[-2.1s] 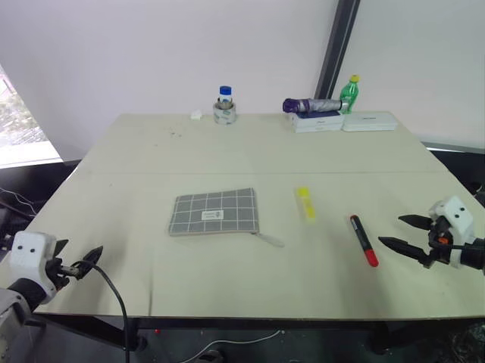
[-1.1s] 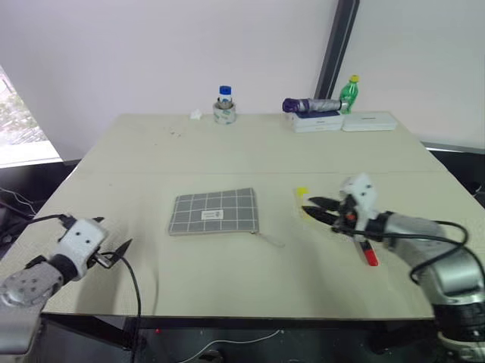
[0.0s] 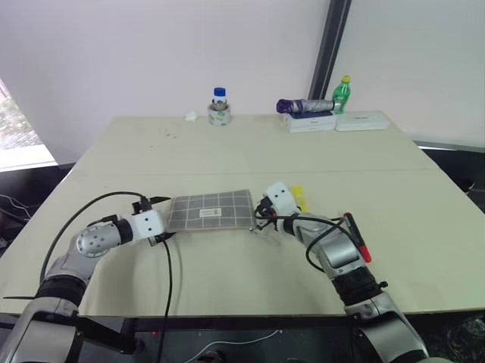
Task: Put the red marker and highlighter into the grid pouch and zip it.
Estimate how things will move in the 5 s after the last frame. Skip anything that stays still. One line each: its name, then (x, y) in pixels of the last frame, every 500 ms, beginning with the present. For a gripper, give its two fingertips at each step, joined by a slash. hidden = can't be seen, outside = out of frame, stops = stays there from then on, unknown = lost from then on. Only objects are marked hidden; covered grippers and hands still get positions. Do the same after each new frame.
gray grid zipper pouch: (211, 210) (211, 214) (210, 213) (217, 198) (215, 192) (216, 192) (220, 194) (235, 196) (243, 192) (243, 190) (244, 189)
left gripper: (171, 198)/(177, 231) (189, 203)/(193, 237) (199, 227)/(198, 232) (193, 199)/(200, 202) (196, 195)/(201, 198) (198, 195)/(203, 198) (203, 197)/(207, 200) (219, 204)/(223, 207) (224, 206)/(229, 209) (225, 201)/(229, 205) (225, 197)/(230, 201)
right gripper: (255, 212)/(258, 209) (253, 213)/(256, 209) (252, 213)/(255, 209) (262, 191)/(265, 188) (262, 182)/(270, 175) (258, 176)/(263, 172) (249, 180)/(252, 177) (220, 207)/(223, 204) (227, 211)/(230, 207) (267, 213)/(272, 209) (301, 212)/(308, 208)

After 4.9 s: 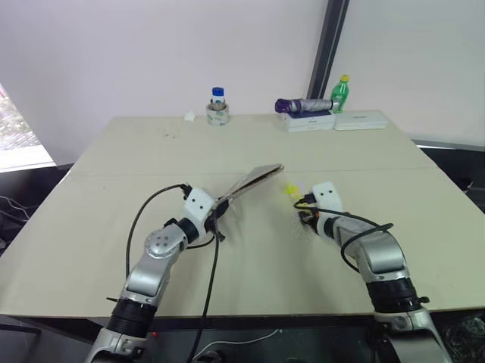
gray grid zipper pouch: (244, 188) (246, 189) (248, 189) (254, 194) (265, 205) (270, 218) (269, 204) (270, 200) (271, 199) (274, 201) (280, 206)
yellow highlighter: (299, 200) (298, 197) (293, 194) (290, 199) (291, 215) hidden hidden hidden hidden hidden hidden
black marker with red cap: hidden (358, 237) (359, 237) (359, 237) (359, 237) (359, 237) (359, 237) (344, 231) (322, 220) (311, 216) (304, 218)
left gripper: (225, 197)/(230, 201) (227, 198)/(231, 202) (228, 200)/(233, 203) (232, 205)/(236, 209) (241, 214)/(244, 219) (259, 233)/(257, 238) (250, 216)/(253, 220) (249, 211)/(253, 215) (249, 209)/(253, 213) (251, 211)/(255, 215) (257, 217)/(260, 221)
right gripper: (299, 214)/(306, 209) (302, 209)/(310, 203) (299, 208)/(308, 199) (298, 213)/(307, 202) (299, 227)/(306, 215) (285, 240)/(293, 230) (335, 232)/(354, 219) (343, 232)/(359, 218) (327, 227)/(335, 217) (317, 226)/(323, 213) (308, 229)/(313, 204)

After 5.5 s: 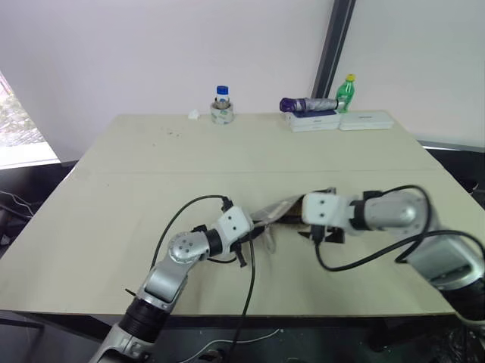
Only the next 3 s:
gray grid zipper pouch: (286, 210) (286, 199) (289, 191) (283, 193) (285, 207) (290, 221) (293, 232)
left gripper: (262, 222)/(266, 227) (263, 205)/(267, 209) (268, 194)/(273, 198) (264, 194)/(268, 197) (241, 201)/(251, 210) (219, 209)/(234, 225) (191, 213)/(209, 232)
right gripper: (298, 232)/(303, 196) (290, 211)/(297, 190) (275, 208)/(282, 201) (309, 183)/(312, 180) (330, 188)/(338, 179) (329, 213)/(344, 195) (337, 228)/(355, 203)

